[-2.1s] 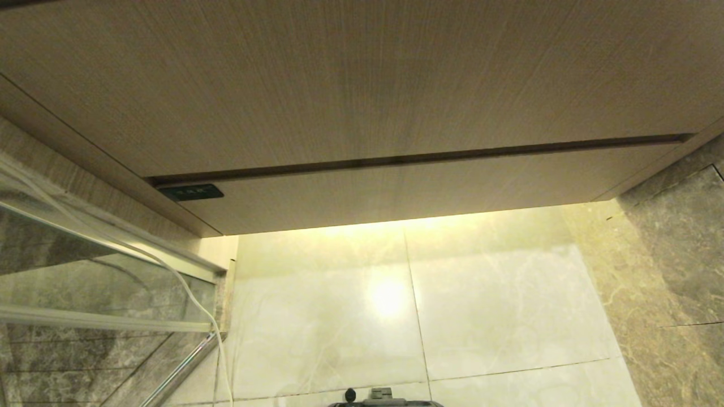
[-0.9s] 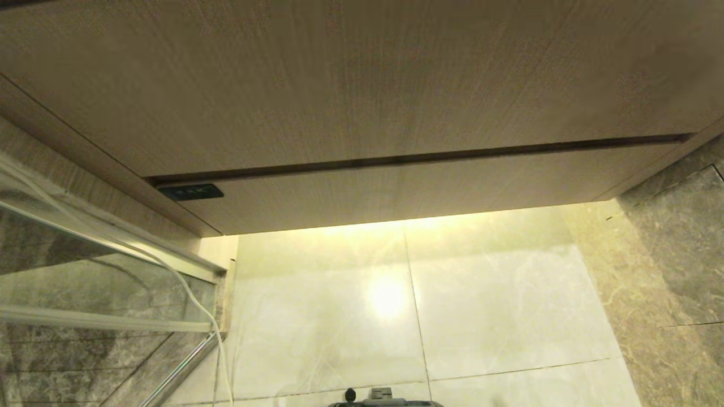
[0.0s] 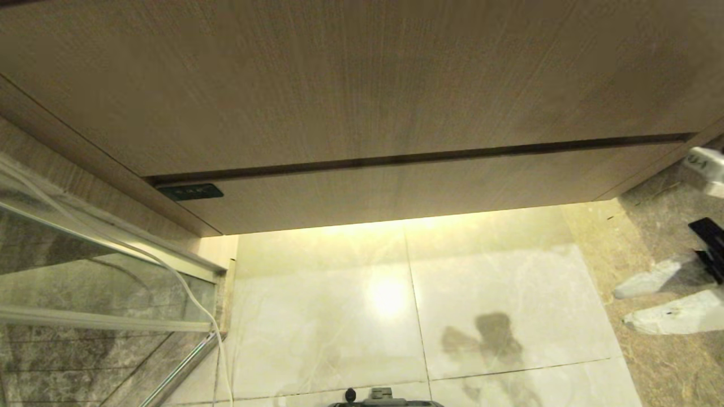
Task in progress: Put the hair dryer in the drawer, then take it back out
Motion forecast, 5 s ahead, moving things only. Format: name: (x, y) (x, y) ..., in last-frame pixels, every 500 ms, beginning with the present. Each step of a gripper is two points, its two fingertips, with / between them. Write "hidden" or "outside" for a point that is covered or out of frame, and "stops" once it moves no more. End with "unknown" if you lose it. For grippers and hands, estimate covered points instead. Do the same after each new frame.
robot's right gripper: (620, 308)/(608, 279) (548, 246)/(559, 204) (497, 212)/(504, 153) (483, 202)/(493, 142) (475, 209)/(484, 152) (469, 203)/(478, 149) (474, 200)/(484, 146) (478, 200)/(488, 145) (479, 196)/(490, 139) (473, 195)/(484, 141) (468, 202)/(479, 151)

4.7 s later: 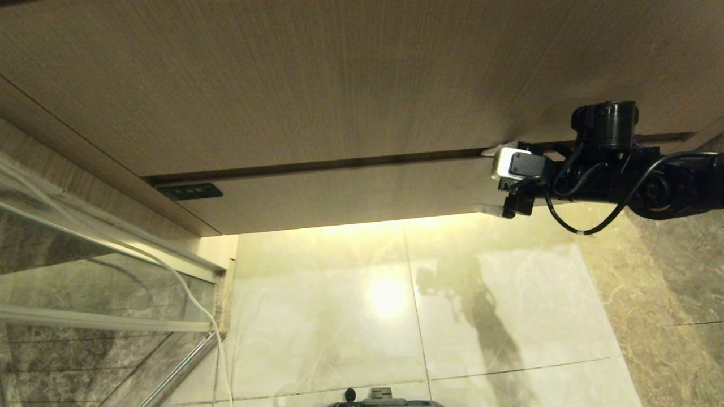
wooden drawer: (413, 188) (414, 193) (415, 207) (418, 223) (420, 235) (423, 247) (426, 263) (430, 278) (433, 286) (432, 288) (427, 291)
robot's right gripper: (469, 195)/(482, 143) (470, 211)/(480, 161) (485, 237)/(491, 187) (496, 251)/(501, 202) (539, 279)/(546, 227) (575, 296)/(594, 242) (608, 309)/(639, 256) (625, 289)/(674, 272) (676, 287)/(680, 286) (720, 284)/(722, 283) outside

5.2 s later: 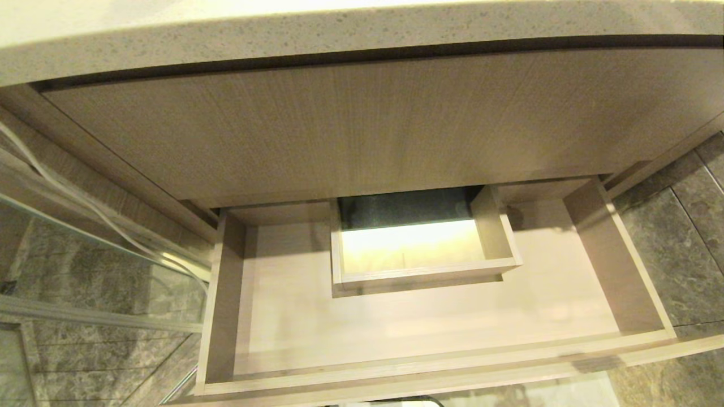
wooden drawer: (424, 293) (420, 297) (418, 302) (417, 312) (419, 332) (422, 362) (423, 375) stops
white hair dryer: hidden (704, 5) (673, 29) (668, 47) (688, 64) (707, 97) (717, 114) (718, 116) (714, 112) (687, 107) (683, 107)
robot's right gripper: outside outside outside outside outside outside outside outside outside (723, 96)/outside outside

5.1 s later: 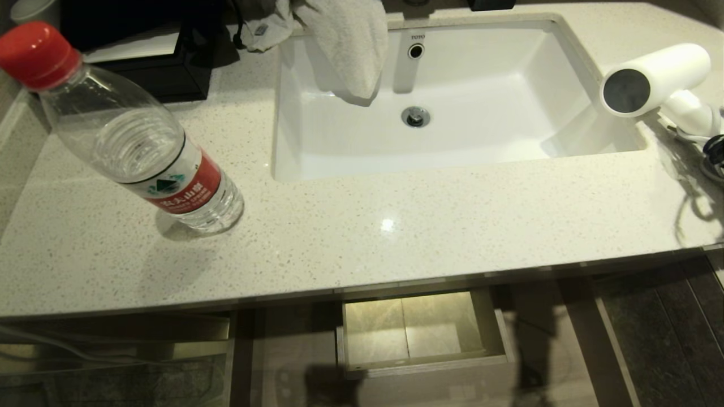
wooden drawer: (423, 376) (423, 376) (423, 376) (423, 376) (423, 376) (423, 376) (423, 376) (421, 358) (419, 331) (417, 307) (418, 295)
white hair dryer: (682, 107) (682, 107) (682, 107) (684, 107) (692, 104) (712, 98) (719, 69) (721, 59) (721, 63) (721, 76) (720, 86)
robot's right gripper: outside (697, 94)/outside (673, 106)/outside (661, 110)/(721, 100) (673, 110)/(704, 105) (707, 102)/outside outside outside outside outside outside

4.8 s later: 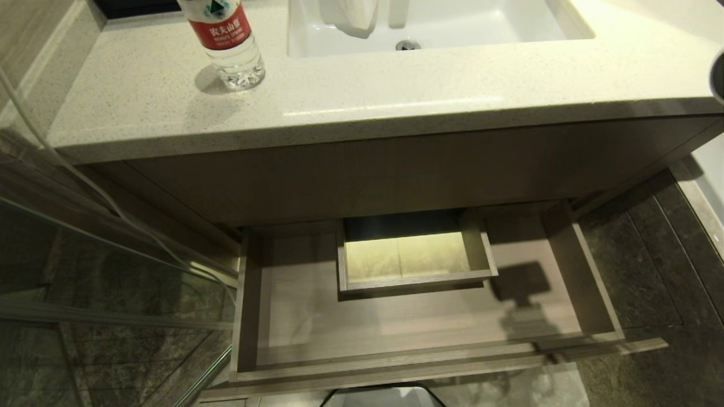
wooden drawer: (417, 297) (418, 292) (425, 286) (431, 282) stops
white hair dryer: (721, 79) (720, 96) (718, 128) (714, 161) (701, 195) (669, 226) (629, 228) (607, 217) (600, 220) (593, 223) (593, 223)
robot's right gripper: outside outside outside outside (704, 202)/outside (647, 234)/(669, 228) (604, 219)/(623, 214) (584, 209)/(604, 202) (581, 210)/(615, 199) (635, 194)/(658, 187) (720, 325)/(721, 324)

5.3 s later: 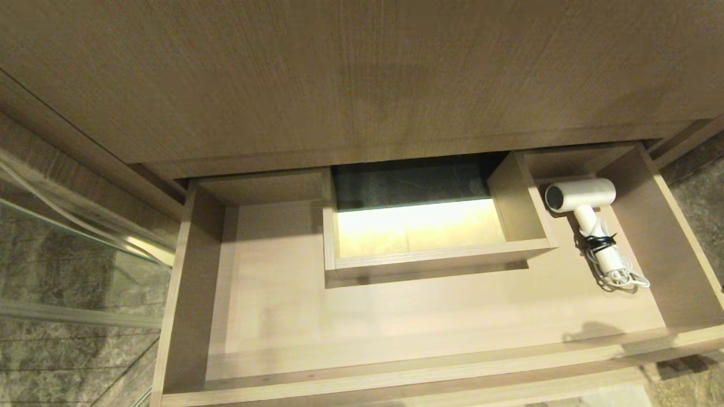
wooden drawer: (433, 283) (433, 283) (433, 283) (433, 283) (432, 277) (425, 242) (418, 209) (417, 197) (416, 184) (415, 177) (415, 177)
white hair dryer: (593, 223) (593, 223) (593, 223) (593, 223) (588, 216) (571, 177) (557, 145) hidden hidden hidden hidden
robot's right gripper: outside outside (723, 391)/(723, 391) (709, 376)/(710, 375) (700, 351)/(701, 350) (663, 271)/(665, 270) (656, 211)/(657, 211) (676, 207)/(678, 207) (704, 220)/(706, 219) (650, 175)/(651, 174) (561, 157)/(578, 140)

